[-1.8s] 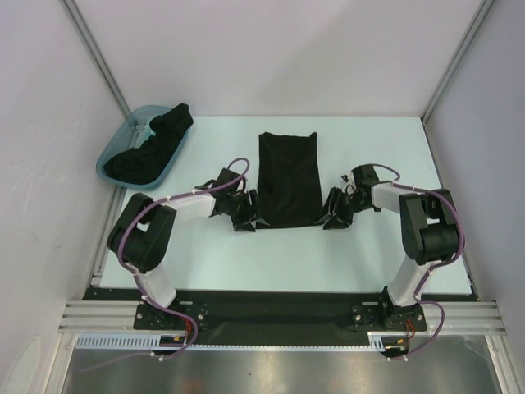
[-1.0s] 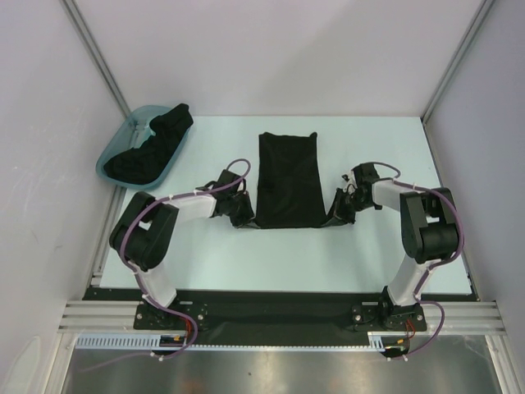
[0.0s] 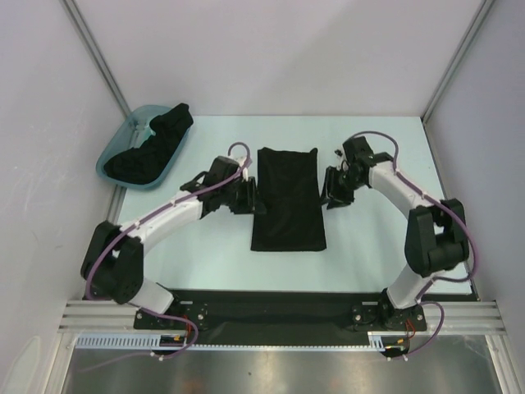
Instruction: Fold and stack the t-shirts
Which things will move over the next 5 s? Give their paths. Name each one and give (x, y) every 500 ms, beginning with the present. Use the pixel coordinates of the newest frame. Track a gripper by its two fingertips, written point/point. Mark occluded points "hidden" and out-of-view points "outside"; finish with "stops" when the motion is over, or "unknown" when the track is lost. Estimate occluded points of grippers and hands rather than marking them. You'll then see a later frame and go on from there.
robot's left gripper: (259, 212)/(264, 211) (272, 208)/(272, 208) (266, 194)/(266, 194) (241, 195)/(257, 195) (239, 249)/(253, 245) (242, 247)/(253, 243) (249, 252)/(258, 244) (250, 250)/(257, 242) (254, 245)/(257, 242) (248, 251)/(248, 251) (243, 243)/(243, 243)
robot's right gripper: (319, 206)/(327, 208) (310, 202)/(310, 202) (317, 193)/(317, 193) (325, 205)/(336, 210) (320, 240)/(332, 247) (320, 241)/(327, 246) (320, 244)/(327, 250) (320, 243)/(326, 249) (320, 243)/(323, 246) (322, 250)/(322, 250) (320, 249)/(320, 249)

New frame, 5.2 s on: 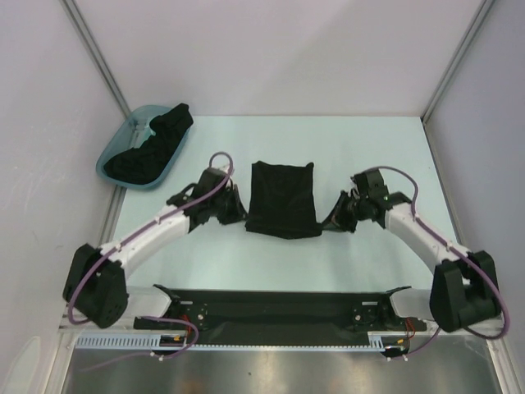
black folded t-shirt: (283, 201) (283, 190) (284, 186) (285, 181) stops
robot's left gripper: (248, 218)/(248, 218) (253, 167)/(253, 167) (260, 163)/(260, 163) (251, 156)/(256, 154) (252, 152)/(258, 149) (270, 164)/(273, 161) (253, 158)/(256, 156) (262, 174)/(265, 172) (259, 204)/(262, 202) (244, 204)/(256, 203) (292, 196)/(305, 210)
robot's right gripper: (320, 228)/(320, 228) (319, 164)/(319, 164) (316, 163)/(316, 163) (315, 151)/(322, 157) (321, 145)/(326, 150) (303, 156)/(303, 157) (319, 156)/(319, 157) (308, 155)/(309, 156) (307, 200)/(307, 200) (323, 192)/(327, 195) (338, 187)/(347, 196)

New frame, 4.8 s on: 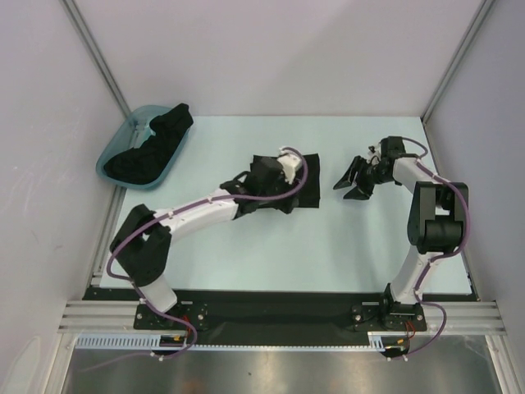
black folded t-shirt: (285, 181) (285, 181) (285, 181) (284, 181) (280, 181) (313, 162) (353, 145) (393, 141) (393, 137) stops
robot's left gripper: (281, 194)/(296, 203) (299, 196)/(308, 212) (294, 196)/(307, 211) (249, 181)/(268, 191) (238, 182)/(259, 193) (231, 198)/(252, 208) (226, 213)/(246, 221) (224, 222)/(244, 228) (226, 223)/(246, 229) (227, 221)/(247, 226) (228, 220)/(248, 224)
robot's right gripper: (334, 188)/(344, 197) (340, 182)/(351, 192) (323, 181)/(339, 194) (308, 181)/(323, 186) (297, 185)/(300, 186) (332, 167)/(332, 167) (376, 151)/(376, 151) (414, 146)/(414, 146) (411, 141)/(411, 141) (414, 139)/(429, 140) (424, 124)/(426, 124)

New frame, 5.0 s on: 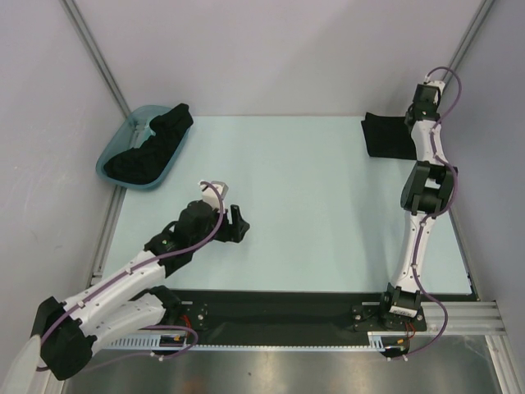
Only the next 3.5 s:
robot's left gripper: (229, 220)/(248, 224) (227, 220)/(246, 223) (224, 222)/(242, 224) (224, 218)/(242, 220) (223, 217)/(242, 219) (221, 226)/(240, 229) (224, 241)/(242, 244) (238, 251)/(245, 250)
robot's right gripper: (423, 124)/(425, 125) (424, 143)/(424, 143) (421, 147)/(421, 147) (394, 142)/(394, 142) (379, 155)/(379, 155) (386, 156)/(389, 157) (332, 224)/(343, 233) (326, 245)/(337, 260)

